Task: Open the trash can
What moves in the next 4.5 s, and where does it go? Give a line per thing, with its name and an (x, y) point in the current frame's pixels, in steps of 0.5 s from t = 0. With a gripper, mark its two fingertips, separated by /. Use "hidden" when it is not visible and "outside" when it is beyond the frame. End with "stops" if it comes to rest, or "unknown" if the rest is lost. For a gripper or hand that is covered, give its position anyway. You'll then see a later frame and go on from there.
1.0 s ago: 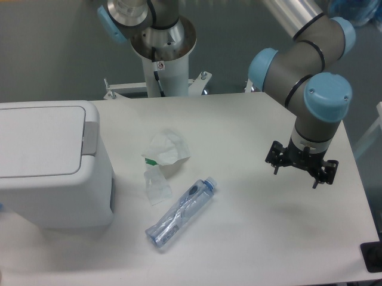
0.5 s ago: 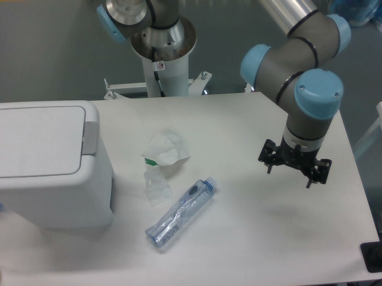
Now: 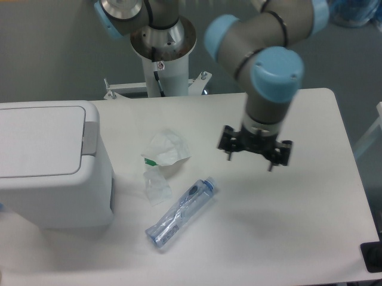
gripper: (269, 166)/(231, 157) (220, 157)/(180, 149) (180, 154)/(139, 144) (157, 144)/(113, 135) (138, 153)/(95, 141) (138, 154)/(95, 142) (137, 156)/(95, 145) (136, 160)/(94, 148) (160, 161)/(115, 150) (228, 164)/(186, 159)

